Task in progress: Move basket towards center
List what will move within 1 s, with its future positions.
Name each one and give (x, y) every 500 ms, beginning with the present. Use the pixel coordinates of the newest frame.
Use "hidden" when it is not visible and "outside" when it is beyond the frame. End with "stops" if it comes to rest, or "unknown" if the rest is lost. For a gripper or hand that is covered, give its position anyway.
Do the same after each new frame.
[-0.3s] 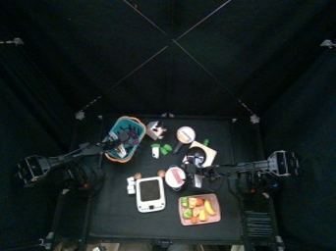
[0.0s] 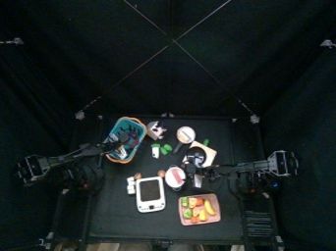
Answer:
teal and orange basket: (125, 140) (130, 147) (131, 151)
robot's left gripper: (132, 147) (132, 156) (131, 161)

